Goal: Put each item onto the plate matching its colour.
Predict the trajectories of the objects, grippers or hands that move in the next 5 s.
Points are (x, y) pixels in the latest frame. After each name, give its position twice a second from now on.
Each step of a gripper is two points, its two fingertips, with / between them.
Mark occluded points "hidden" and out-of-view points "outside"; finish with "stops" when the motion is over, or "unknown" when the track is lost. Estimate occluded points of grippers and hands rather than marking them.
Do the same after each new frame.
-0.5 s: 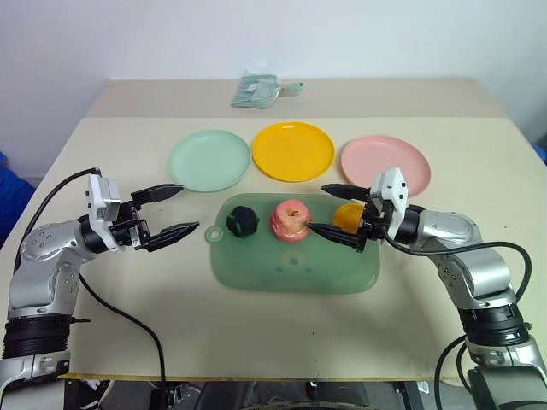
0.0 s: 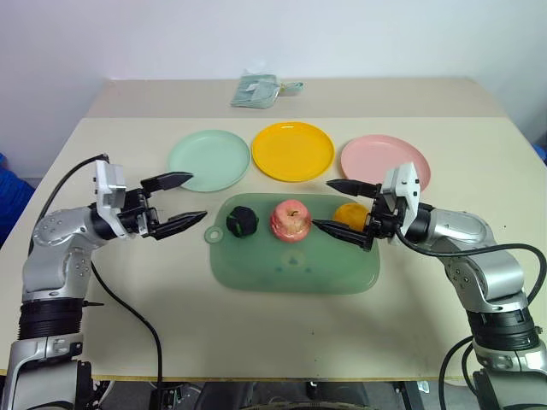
dark green round vegetable: (242, 221) (244, 221) (245, 220) (242, 215) (223, 190) (204, 165) (195, 159) (199, 158) (191, 161) stops
pinkish red apple: (291, 220) (292, 220) (294, 220) (294, 220) (292, 220) (289, 220) (285, 219) (284, 201) (378, 148) (378, 151) (379, 155)
left gripper: (193, 175)/(208, 213) (219, 185)/(229, 219) (244, 195)/(251, 226) (255, 199)/(260, 220) (238, 166)/(250, 189) (220, 134)/(239, 158) (209, 171)/(215, 204) (213, 176)/(220, 214) (255, 156)/(269, 191) (253, 169)/(263, 206) (252, 181)/(257, 220)
right gripper: (326, 183)/(312, 221) (325, 181)/(313, 222) (324, 179)/(313, 222) (322, 178)/(310, 221) (312, 173)/(298, 213) (303, 168)/(285, 205) (289, 188)/(273, 223) (289, 180)/(272, 207) (378, 127)/(362, 145) (367, 154)/(352, 176) (357, 181)/(342, 206)

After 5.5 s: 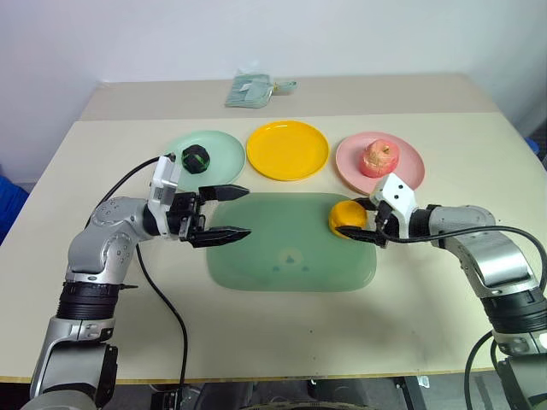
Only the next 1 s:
yellow-orange fruit: (348, 219) (303, 137) (285, 147)
left gripper: (250, 190)/(251, 231) (226, 170)/(246, 195) (216, 169)/(242, 191)
right gripper: (349, 201)/(335, 228) (308, 122)/(286, 146) (306, 112)/(277, 133)

